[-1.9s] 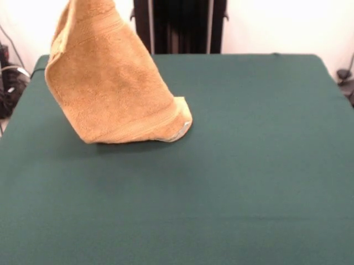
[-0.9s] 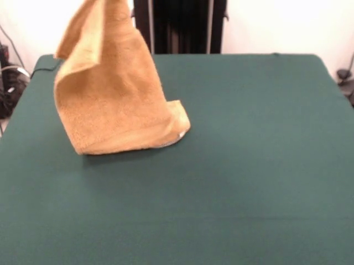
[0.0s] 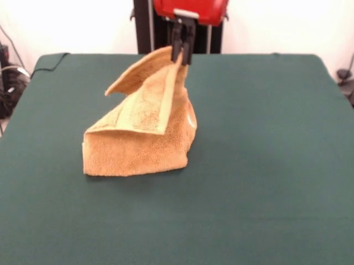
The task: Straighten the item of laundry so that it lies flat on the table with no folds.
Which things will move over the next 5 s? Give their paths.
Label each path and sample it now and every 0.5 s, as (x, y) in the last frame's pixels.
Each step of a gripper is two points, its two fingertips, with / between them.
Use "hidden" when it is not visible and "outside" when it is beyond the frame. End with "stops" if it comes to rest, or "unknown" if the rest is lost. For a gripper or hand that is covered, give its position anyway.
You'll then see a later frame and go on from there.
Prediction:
orange towel: (147, 121) (152, 125) (181, 134) (199, 147) (197, 153) (191, 155) (179, 145) (167, 125) (159, 96) (165, 62) (174, 29)
black two-finger gripper: (174, 61)/(185, 65) (200, 82)/(211, 86) (240, 109)/(251, 113) (260, 132)/(272, 138) (260, 147)/(271, 153) (246, 152)/(256, 160) (208, 121)/(212, 126) (170, 85)/(170, 90) (165, 34)/(164, 38) outside outside

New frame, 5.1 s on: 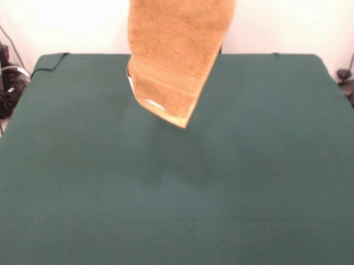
orange towel: (176, 22) (133, 11) (76, 11) (50, 18) (87, 31) (79, 40) (78, 46) (71, 61) (93, 72) (108, 77) (126, 65)

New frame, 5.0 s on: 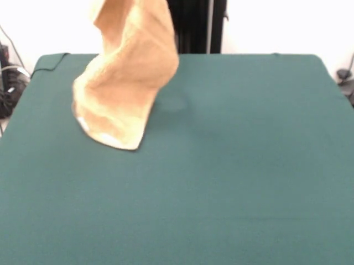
orange towel: (126, 65) (171, 22) (142, 22) (61, 26) (27, 60) (51, 76) (67, 85) (81, 96) (97, 99) (110, 96) (121, 100)
black two-finger gripper: outside outside outside outside outside outside outside (108, 29)/(102, 31) (133, 34)/(127, 36) (153, 34)/(146, 35) (172, 44)/(165, 45)

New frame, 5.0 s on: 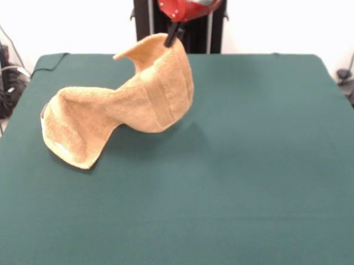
orange towel: (122, 100) (130, 104) (138, 107) (169, 108) (202, 106) (206, 104) (192, 100) (190, 93) (192, 93) (191, 76) (100, 14)
black two-finger gripper: (174, 45)/(167, 46) (193, 57)/(185, 57) (210, 65)/(202, 66) (245, 58)/(237, 58) (272, 44)/(264, 44) (266, 35)/(257, 35) (233, 17)/(225, 18) (221, 4)/(214, 5) (228, 9)/(220, 10) outside outside

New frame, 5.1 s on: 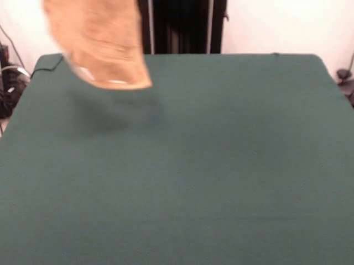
orange towel: (91, 8) (86, 4) (64, 17) (67, 24) (75, 32) (84, 46) (84, 55) (88, 63) (89, 74) (93, 86) (110, 100)
black two-finger gripper: outside outside outside outside outside outside outside outside (100, 11)/(110, 17) (110, 25)/(122, 31) (115, 23)/(127, 28)

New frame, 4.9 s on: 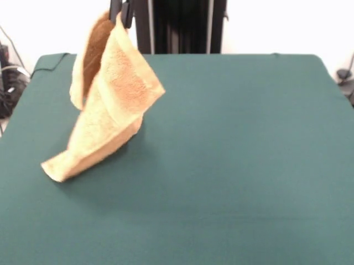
orange towel: (107, 99) (119, 105) (117, 120) (114, 127) (86, 93) (91, 96) (95, 87) (102, 89) (110, 100) (125, 103) (143, 110)
black two-finger gripper: (113, 23)/(126, 28) (119, 24)/(132, 30) (112, 36)/(124, 42) (105, 43)/(115, 50) outside (82, 1)/(90, 4) outside outside (111, 18)/(120, 23) (139, 31)/(148, 36) (176, 60)/(185, 67)

